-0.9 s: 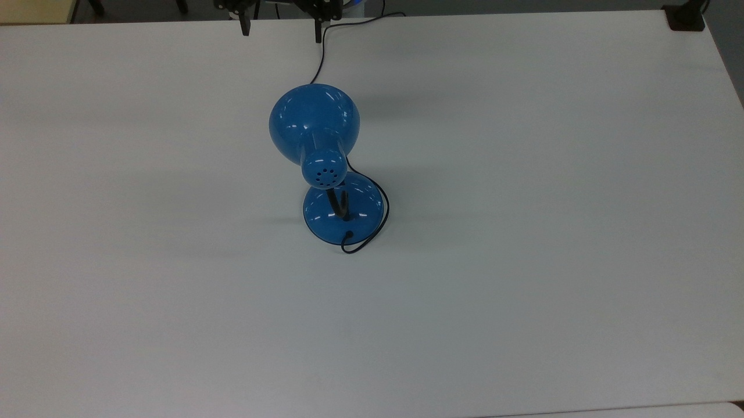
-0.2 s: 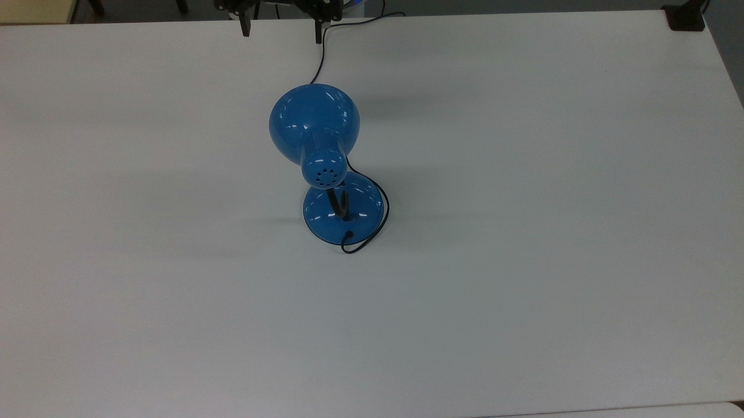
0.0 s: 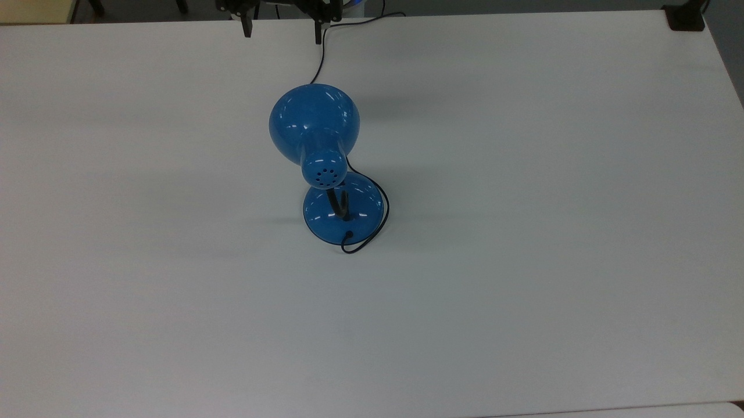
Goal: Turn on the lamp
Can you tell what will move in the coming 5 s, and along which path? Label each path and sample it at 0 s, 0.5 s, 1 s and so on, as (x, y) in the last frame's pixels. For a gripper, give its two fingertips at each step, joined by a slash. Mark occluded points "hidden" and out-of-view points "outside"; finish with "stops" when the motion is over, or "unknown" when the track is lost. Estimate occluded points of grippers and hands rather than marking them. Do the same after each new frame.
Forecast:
robot gripper: (248, 36)/(319, 43) (277, 46)/(296, 49) (290, 51)/(296, 52) (297, 60)/(303, 60) (311, 76)/(317, 76) (325, 118)/(330, 118) (337, 151)/(341, 151) (345, 172)/(349, 172) (346, 180)/(350, 180) (344, 184)/(348, 184) (342, 186)/(347, 186)

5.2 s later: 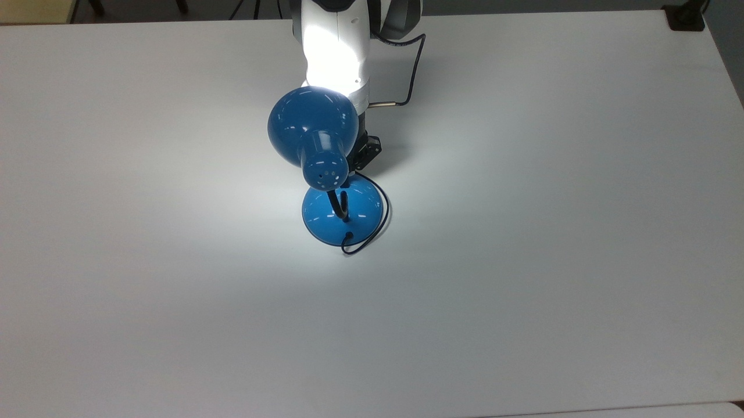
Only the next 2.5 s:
robot gripper: (342, 187)/(346, 187) (339, 179)/(344, 179) (332, 139)/(337, 139) (323, 74)/(328, 74) (292, 53)/(337, 55) (268, 39)/(338, 45)

